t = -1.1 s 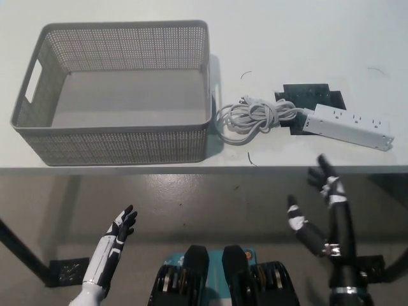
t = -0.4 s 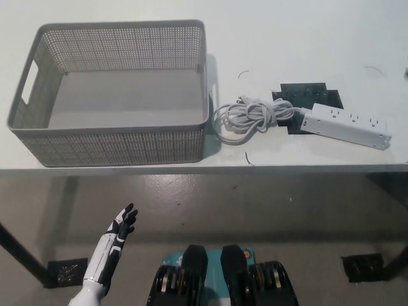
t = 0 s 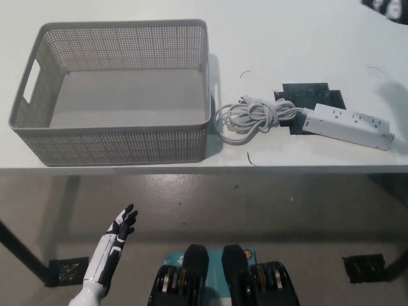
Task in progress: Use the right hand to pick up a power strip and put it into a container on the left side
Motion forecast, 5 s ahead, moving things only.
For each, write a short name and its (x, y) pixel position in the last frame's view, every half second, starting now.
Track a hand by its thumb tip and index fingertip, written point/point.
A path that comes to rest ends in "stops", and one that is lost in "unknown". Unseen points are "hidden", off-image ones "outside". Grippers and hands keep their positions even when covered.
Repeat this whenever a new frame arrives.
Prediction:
white power strip with bundled cord: (309, 123) (309, 123) (309, 123) (309, 123) (309, 123) (307, 124) (297, 128) (300, 132) (299, 113) (302, 58) (312, 14)
left robot hand: (133, 229)/(133, 205) (133, 229)/(132, 205) (129, 222)/(129, 199) (130, 221)/(130, 198) (131, 221)/(131, 198) (131, 220)/(131, 197) (131, 221)/(131, 198) (131, 221)/(131, 198) (132, 223)/(132, 200) (132, 222)/(130, 201) (141, 219)/(130, 205)
right robot hand: (361, 2)/(398, 0) (302, 55)/(306, 2) (277, 87)/(256, 34) (290, 110)/(270, 63) (299, 128)/(282, 81) (296, 136)/(280, 91) (290, 134)/(276, 98) (286, 125)/(285, 98) (289, 99)/(296, 74) (298, 38)/(314, 19) (319, 0)/(331, 0)

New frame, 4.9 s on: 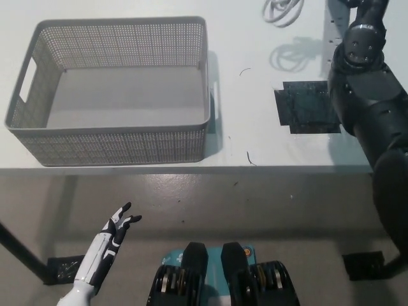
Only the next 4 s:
white power strip with bundled cord: (316, 16) (294, 5) (240, 3) (168, 6) (132, 54) (136, 86) stops
left robot hand: (141, 217)/(130, 203) (142, 227)/(130, 211) (146, 229)/(135, 214) (149, 227)/(141, 215) (150, 224)/(143, 213) (152, 221)/(145, 209) (154, 218)/(146, 205) (153, 220)/(147, 210) (151, 221)/(148, 214)
right robot hand: (319, 0)/(331, 0) outside outside (159, 0)/(172, 0) (127, 9)/(135, 0) (135, 63)/(147, 2) (206, 16)/(224, 0) (275, 81)/(294, 54) (262, 201)/(282, 135)

